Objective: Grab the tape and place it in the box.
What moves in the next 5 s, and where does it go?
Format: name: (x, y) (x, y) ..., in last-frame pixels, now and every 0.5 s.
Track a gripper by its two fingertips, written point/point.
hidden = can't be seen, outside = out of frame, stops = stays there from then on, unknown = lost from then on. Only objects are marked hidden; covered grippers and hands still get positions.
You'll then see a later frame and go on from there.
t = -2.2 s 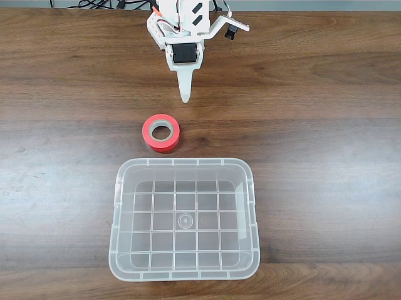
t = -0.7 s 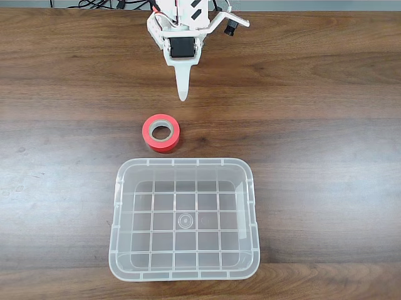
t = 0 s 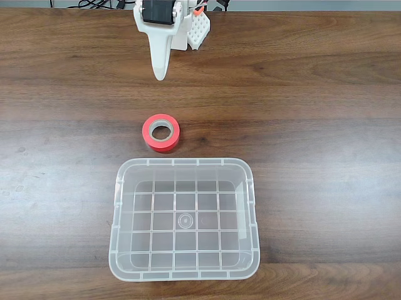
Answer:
red tape roll: (161, 133) (161, 133) (161, 133) (161, 132) (160, 131) (159, 130) (157, 120) (164, 94) (171, 95) (186, 146) (199, 212)
gripper: (156, 87)/(156, 87) (155, 120)/(155, 120) (156, 130)/(156, 130) (154, 124)/(157, 111) (157, 127)/(158, 116) (157, 129)/(158, 124) (155, 124)/(155, 120) (166, 92)/(166, 89) (168, 91)/(168, 88) (194, 158)/(193, 154) (200, 208)/(199, 203)

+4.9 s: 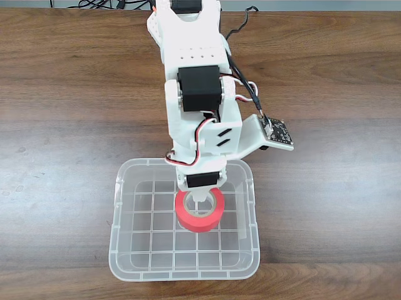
red tape roll: (199, 208) (200, 226) (200, 229) stops
gripper: (200, 206)/(199, 202) (198, 209)/(195, 195) (193, 202)/(191, 188) (192, 158)/(192, 158) (188, 86)/(188, 86) (190, 98)/(190, 98) (189, 105)/(189, 105) stops

